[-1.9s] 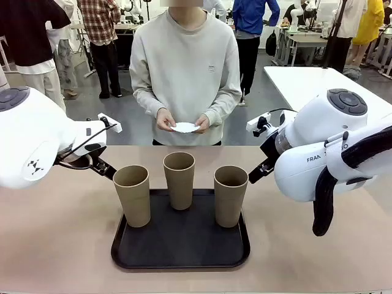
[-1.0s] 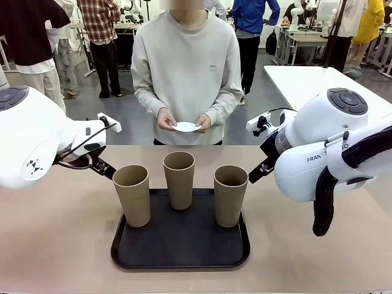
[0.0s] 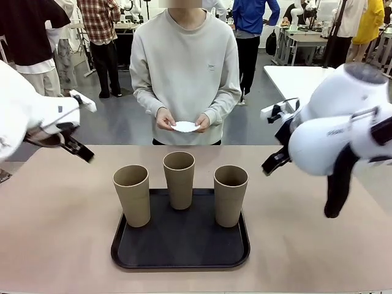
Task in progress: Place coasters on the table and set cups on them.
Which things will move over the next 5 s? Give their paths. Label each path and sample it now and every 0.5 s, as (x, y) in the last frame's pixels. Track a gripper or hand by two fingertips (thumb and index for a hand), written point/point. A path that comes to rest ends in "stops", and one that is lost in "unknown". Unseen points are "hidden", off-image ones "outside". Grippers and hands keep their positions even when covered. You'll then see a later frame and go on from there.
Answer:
white paper coaster: (185, 127) (185, 126) (186, 126) (187, 125) (184, 126) (183, 126) (183, 125) (178, 125) (96, 144) (71, 157) (66, 167)
white paper coaster: (185, 127) (185, 126) (186, 126) (187, 125) (184, 126) (183, 126) (184, 125) (185, 125) (184, 119) (180, 118) (176, 119)
white paper coaster: (185, 127) (185, 126) (186, 126) (187, 125) (184, 126) (183, 126) (184, 125) (186, 125) (185, 119) (181, 118) (177, 119)
hand on the left: (175, 125)/(174, 129) (175, 125)/(174, 129) (176, 124)/(175, 128) (178, 123)/(176, 127) (174, 124)/(173, 128) (172, 125)/(171, 129) (171, 124)/(171, 128) (164, 123)/(167, 127) (89, 140)/(83, 139) (99, 136)/(93, 136) (133, 127)/(131, 129)
hand on the right: (195, 124)/(196, 130) (196, 124)/(196, 129) (197, 123)/(196, 129) (199, 123)/(198, 128) (196, 124)/(195, 129) (193, 124)/(194, 129) (194, 123)/(194, 129) (193, 124)/(193, 129) (191, 118)/(187, 122) (187, 117)/(182, 121) (183, 118)/(178, 122)
robot's left gripper: (93, 162)/(71, 148) (75, 164)/(52, 151) (71, 166)/(48, 153) (71, 155)/(55, 159) (7, 118)/(5, 149) outside outside stops
robot's right gripper: (286, 160)/(264, 172) (326, 166)/(301, 182) (324, 165)/(300, 181) (328, 173)/(307, 171) outside outside outside stops

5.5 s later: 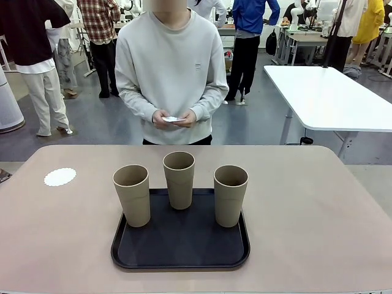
white paper coaster: (173, 119) (171, 120) (173, 121) (181, 122) stops
white paper coaster: (173, 119) (171, 120) (173, 121) (181, 122) stops
hand on the left: (168, 117)/(169, 122) (166, 119)/(166, 123) (166, 120)/(167, 124) (174, 121)/(174, 125) stops
hand on the right: (179, 118)/(174, 123) (177, 119)/(173, 124) (178, 120)/(176, 125) (187, 121)/(187, 126) (191, 121)/(189, 126) stops
robot's left gripper: outside outside (26, 122)/(17, 124) (63, 158)/(58, 145) (79, 177)/(76, 164) (77, 174)/(74, 162) (87, 182)/(89, 163) (85, 182)/(95, 161) (81, 184)/(99, 164) (82, 186)/(100, 166) (90, 183)/(105, 164)

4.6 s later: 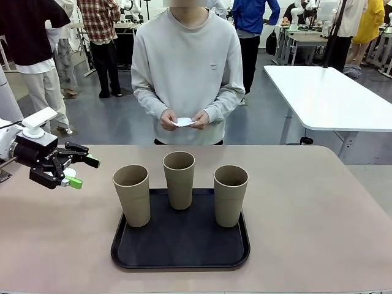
tan cup: (132, 195) (132, 195) (132, 195) (132, 195) (132, 195) (132, 195) (134, 195) (136, 195) (136, 197) (136, 197) (126, 163)
robot's left gripper: (82, 186)/(99, 166) (94, 183)/(108, 163) (102, 190)/(115, 172) (107, 197)/(121, 179) (115, 203)/(129, 183) (120, 208)/(135, 188) (123, 210)/(139, 190) (129, 211)/(145, 192) (136, 217)/(148, 203) (139, 215)/(147, 206) (126, 191)/(141, 173)

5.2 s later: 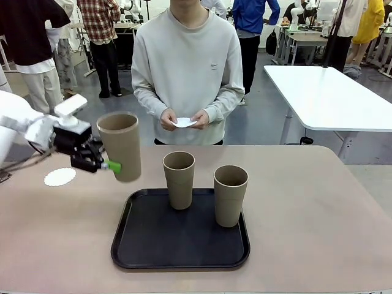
tan cup: (121, 146) (116, 114) (70, 105) (23, 96) (12, 92) (15, 95) (21, 106) (31, 129) (44, 141) (48, 147) (48, 151)
robot's left gripper: (121, 165)/(134, 147) (119, 139)/(130, 122) (87, 136)/(98, 120) (27, 117)/(34, 103) (19, 108)/(22, 96) (20, 109)/(23, 97) (29, 129)/(35, 117) (39, 146)/(44, 135) (53, 157)/(57, 146) (56, 162)/(60, 150) (53, 166)/(58, 154)

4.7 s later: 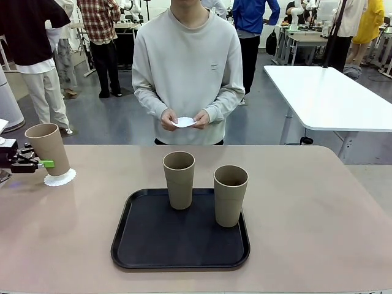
tan cup: (48, 149) (47, 152) (49, 156) stops
robot's left gripper: (55, 164)/(59, 152) (53, 167)/(59, 155) (53, 172)/(60, 159) (52, 174)/(59, 160) (52, 174)/(59, 160) (50, 174)/(58, 161) (48, 174)/(56, 162) (44, 175)/(52, 162) (31, 173)/(38, 159) (18, 136)/(17, 124) (19, 123)/(13, 112)

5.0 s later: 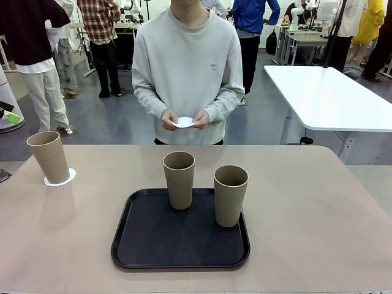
white paper coaster: (184, 123) (184, 122) (184, 122) (184, 122) (184, 122) (184, 123) (185, 123) (186, 123) (186, 122) (185, 125) (179, 145)
white paper coaster: (184, 123) (184, 122) (184, 122) (184, 122) (184, 122) (184, 123) (185, 123) (186, 123) (186, 122) (187, 119) (188, 108)
hand on the left: (178, 123)/(176, 127) (178, 123)/(176, 126) (178, 123)/(176, 126) (178, 123)/(176, 126) (177, 123)/(176, 127) (177, 123)/(176, 127) (178, 122)/(177, 126) (178, 122)/(178, 126) (178, 122)/(178, 126) (177, 124)/(177, 129) (174, 143)/(171, 147)
hand on the right: (194, 121)/(192, 126) (194, 121)/(192, 126) (194, 121)/(192, 126) (193, 121)/(192, 126) (193, 121)/(192, 126) (193, 121)/(192, 126) (194, 121)/(193, 126) (194, 121)/(193, 126) (195, 121)/(194, 126) (196, 118)/(193, 123) (197, 108)/(188, 111)
robot's left gripper: (19, 123)/(13, 112) (5, 155)/(1, 140) (2, 159)/outside (3, 159)/(0, 142) (17, 166)/outside (32, 172)/(8, 170) (4, 139)/(3, 156) outside outside stops

